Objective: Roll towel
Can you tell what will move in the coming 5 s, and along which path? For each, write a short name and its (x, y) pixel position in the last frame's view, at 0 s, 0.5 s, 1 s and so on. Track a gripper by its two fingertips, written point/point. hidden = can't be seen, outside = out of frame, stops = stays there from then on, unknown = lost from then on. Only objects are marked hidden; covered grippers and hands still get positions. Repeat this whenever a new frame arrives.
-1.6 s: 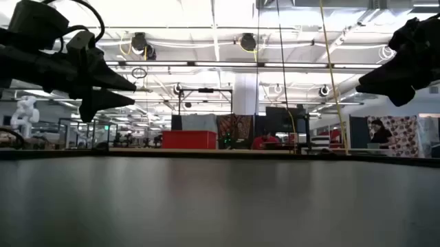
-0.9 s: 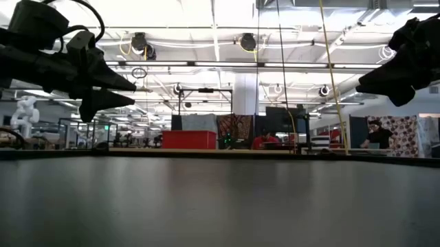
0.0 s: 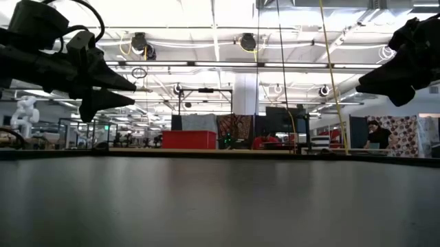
left gripper: (136, 88)/(135, 102) (136, 88)/(135, 102) (136, 88)/(135, 102) (136, 88)/(135, 102) (136, 88)/(135, 102) (136, 88)/(135, 102) (137, 82)/(136, 97) (139, 73)/(139, 89) (122, 73)/(113, 82) (91, 78)/(69, 76) (10, 132)/(0, 123)

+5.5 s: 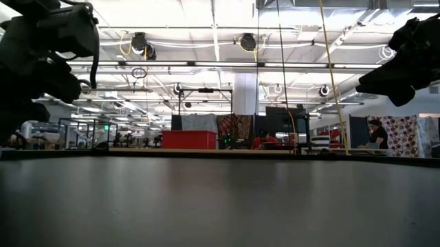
green towel: hidden hidden (10, 150) (38, 131) (104, 114) (239, 93) (283, 115) (283, 135) (286, 137) (289, 129) (290, 127)
left gripper: (0, 146)/(0, 141) (0, 155)/(0, 151) (18, 140)/(15, 139) (92, 92)/(88, 93) (168, 41)/(164, 43) (249, 0)/(246, 0) (262, 19)/(260, 22) (275, 65)/(273, 69) (295, 75)/(293, 79) (306, 49)/(305, 53) (304, 46)/(301, 51)
right gripper: (359, 80)/(355, 89) (359, 80)/(355, 89) (359, 80)/(355, 89) (358, 75)/(355, 85) (355, 47)/(352, 62) (357, 5)/(353, 23) (354, 20)/(347, 41) (345, 50)/(340, 68) (330, 54)/(327, 69) (317, 60)/(317, 74) (300, 70)/(301, 74)

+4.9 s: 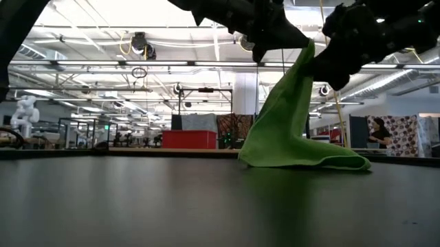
green towel: (290, 127) (290, 125) (290, 124) (290, 124) (282, 116) (264, 98) (248, 83) (238, 130) (237, 139) stops
left gripper: (310, 42)/(308, 47) (263, 71)/(257, 82) (247, 121)/(235, 129) (254, 151)/(240, 157) (250, 127)/(241, 132) (224, 56)/(221, 60) (201, 8)/(199, 12) (191, 63)/(187, 66) (194, 76)/(189, 80) stops
right gripper: (300, 69)/(302, 74) (298, 72)/(299, 76) (297, 72)/(297, 76) (296, 72)/(296, 75) (292, 59)/(293, 62) (286, 30)/(286, 33) (291, 4)/(292, 7) (339, 1)/(344, 6) (341, 45)/(369, 72) (344, 101)/(372, 125) (352, 156)/(368, 162)

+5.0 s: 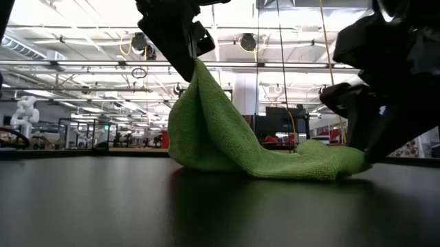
green towel: (237, 141) (239, 139) (265, 86) (258, 82) (268, 75) (306, 104) (325, 146) (323, 160) (322, 161) (320, 163) (318, 164)
left gripper: (195, 79)/(190, 82) (196, 80)/(192, 84) (208, 10)/(206, 13) (216, 8)/(214, 11) (218, 10)/(215, 14) (189, 63)/(183, 62) (172, 109)/(157, 100) (214, 103)/(204, 99) (231, 107)/(226, 109) (214, 130)/(207, 132) (197, 153)/(188, 155)
right gripper: (351, 156)/(368, 163) (372, 157)/(377, 159) (322, 0)/(327, 2) (308, 0)/(312, 2) (317, 0)/(320, 2) (358, 17)/(364, 19) (377, 35)/(389, 35) (353, 85)/(369, 81) (333, 120)/(346, 116) (324, 127)/(334, 127) (315, 135)/(321, 137)

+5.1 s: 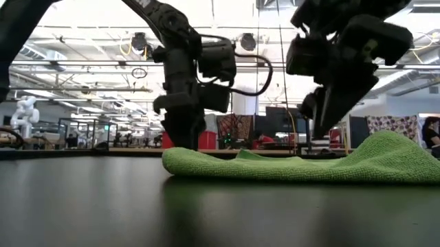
green towel: (318, 164) (310, 163) (301, 162) (293, 161) (283, 161) (283, 161) (283, 161) (283, 161) (269, 160) (244, 158) (237, 161)
left gripper: (195, 156)/(186, 158) (204, 158)/(195, 160) (215, 159)/(204, 161) (225, 160)/(214, 162) (222, 144)/(209, 146) (240, 129)/(220, 123) (229, 156)/(213, 146) (272, 139)/(267, 141) (230, 146)/(223, 149) (169, 149)/(160, 152) (170, 134)/(150, 112)
right gripper: (314, 136)/(319, 139) (323, 140)/(329, 142) (334, 144)/(342, 146) (345, 149)/(354, 150) (340, 129)/(346, 131) (346, 147)/(354, 149) (343, 159)/(350, 161) (341, 160)/(346, 163) (337, 161)/(342, 163) (330, 163)/(336, 164) (319, 142)/(329, 139)

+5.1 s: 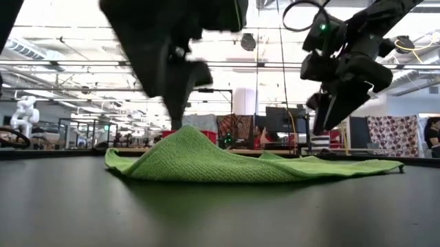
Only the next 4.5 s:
green towel: (237, 163) (237, 163) (237, 163) (237, 163) (236, 163) (232, 147) (227, 109) (228, 112) (231, 134) (236, 155)
left gripper: (177, 128)/(153, 97) (181, 136)/(176, 134) (171, 151)/(161, 149) (155, 158)/(144, 159) (149, 156)/(142, 156) (151, 123)/(147, 124) (150, 76)/(145, 78) (152, 89)/(148, 91) (159, 107)/(154, 107) (166, 120)/(158, 118)
right gripper: (316, 134)/(327, 130) (311, 154)/(327, 154) (295, 151)/(308, 153) (298, 159)/(311, 162) (304, 159)/(308, 161) (308, 134)/(312, 136) (300, 75)/(304, 77) (297, 75)/(301, 77) (302, 94)/(309, 94) (311, 108)/(324, 103)

